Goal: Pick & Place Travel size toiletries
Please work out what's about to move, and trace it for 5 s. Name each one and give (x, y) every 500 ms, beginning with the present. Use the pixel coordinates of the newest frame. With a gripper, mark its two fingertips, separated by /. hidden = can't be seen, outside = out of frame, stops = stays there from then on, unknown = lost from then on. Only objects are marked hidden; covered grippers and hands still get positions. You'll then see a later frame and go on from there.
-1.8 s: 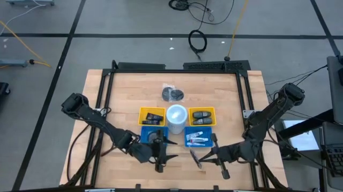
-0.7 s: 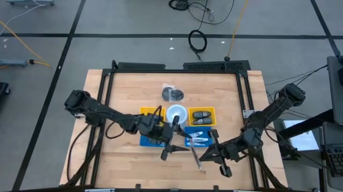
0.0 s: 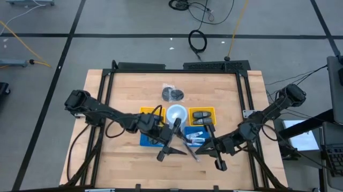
dark round pad in clear wrapper: (191, 150) (189, 151) (187, 151) (171, 144) (156, 138) stops
robot's left gripper: (192, 144)/(187, 155) (188, 152)/(188, 153) (186, 153)/(186, 153) (168, 136)/(168, 136) (154, 130)/(154, 131) (157, 134)/(157, 134) (160, 132)/(160, 132) (156, 132)/(156, 133) (154, 132)/(154, 132) stops
robot's right gripper: (195, 153)/(195, 153) (195, 153)/(195, 153) (192, 147)/(191, 142) (193, 143)/(193, 135) (193, 144)/(192, 136) (193, 144)/(192, 137) (193, 144)/(193, 137) (194, 143)/(194, 137) (194, 143)/(193, 137) (194, 143)/(194, 137) (192, 138)/(192, 132)

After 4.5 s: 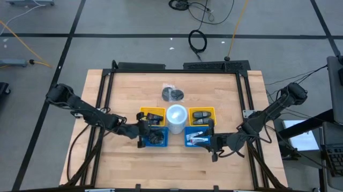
robot's left gripper: (155, 129)/(155, 131) (156, 129)/(156, 132) (155, 123)/(156, 130) (151, 95)/(155, 100) (152, 88)/(156, 91) (157, 88)/(161, 90) (161, 86)/(165, 88) (162, 85)/(166, 87) (161, 88)/(166, 90) (164, 93)/(165, 94) (161, 90)/(161, 90)
robot's right gripper: (194, 143)/(194, 137) (192, 138)/(192, 132) (192, 137)/(192, 131) (192, 131)/(193, 125) (194, 112)/(196, 107) (195, 100)/(198, 95) stops

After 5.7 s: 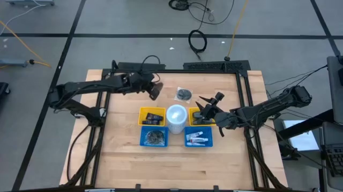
dark round pad in clear wrapper: (156, 90) (154, 104) (152, 119) (154, 135) stops
robot's left gripper: (155, 84)/(155, 84) (154, 99)/(154, 99) (151, 118)/(151, 118) (149, 129)/(149, 129) (150, 131)/(150, 131) (153, 132)/(153, 137) (153, 128)/(154, 135) (155, 126)/(156, 132) (158, 126)/(159, 133) stops
robot's right gripper: (196, 101)/(199, 97) (196, 101)/(199, 97) (196, 101)/(199, 97) (196, 101)/(199, 97) (196, 101)/(199, 97) (196, 101)/(199, 97) (197, 96)/(200, 92) (196, 92)/(198, 88) (194, 95)/(196, 92) (192, 94)/(194, 91) (190, 95)/(192, 91)

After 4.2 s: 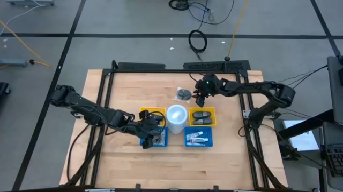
dark round pad in clear wrapper: (184, 95) (184, 95) (183, 94) (182, 94) (179, 92) (182, 95) (189, 102) (193, 101) stops
robot's left gripper: (158, 126)/(159, 133) (159, 126)/(160, 133) (159, 126)/(160, 133) (159, 126)/(160, 133) (159, 126)/(160, 133) (161, 127)/(162, 133) (165, 127)/(166, 134) stops
robot's right gripper: (192, 96)/(193, 92) (191, 94)/(193, 91) (189, 95)/(192, 90) (187, 98)/(189, 93) (188, 95)/(188, 95) (186, 88)/(186, 88) (189, 86)/(189, 86) (194, 94)/(194, 93) (194, 95)/(197, 90) (190, 99)/(194, 94) (189, 103)/(192, 98)

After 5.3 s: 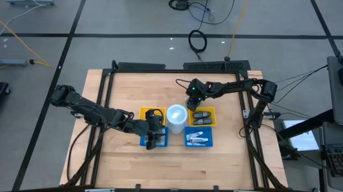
dark round pad in clear wrapper: (192, 101) (193, 101) (192, 93) (190, 93) (187, 104) (187, 109) (182, 107) (182, 103) (180, 103) (171, 108) (156, 120)
robot's left gripper: (165, 127)/(166, 134) (165, 127)/(166, 134) (166, 127)/(167, 134) (170, 125)/(171, 132) (172, 113)/(174, 120) (174, 112)/(176, 119) (176, 105)/(179, 111) (176, 102)/(179, 108) (177, 105)/(177, 105) (172, 105)/(173, 106) (150, 121)/(151, 122)
robot's right gripper: (190, 103)/(192, 99) (191, 98)/(191, 98) (189, 87)/(189, 87) (189, 87)/(189, 87) (185, 102)/(185, 102) (185, 107)/(185, 107) (180, 105)/(180, 105) (179, 103)/(179, 103) (179, 104)/(179, 104) (181, 109)/(184, 105) (187, 110)/(192, 104)

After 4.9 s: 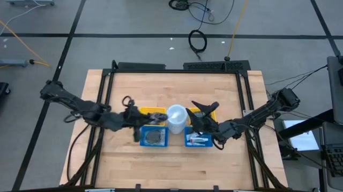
dark round pad in clear wrapper: (158, 118) (150, 126) (154, 134) stops
robot's left gripper: (155, 117)/(155, 118) (144, 128)/(145, 129) (150, 135)/(151, 136) (150, 136)/(152, 138) (148, 133)/(152, 139) (142, 131)/(147, 137) (139, 135)/(144, 140) (141, 135)/(142, 136) (142, 135)/(142, 135) (144, 135)/(147, 138) (144, 132)/(148, 139)
robot's right gripper: (187, 108)/(192, 102) (187, 116)/(193, 109) (190, 118)/(195, 112) stops

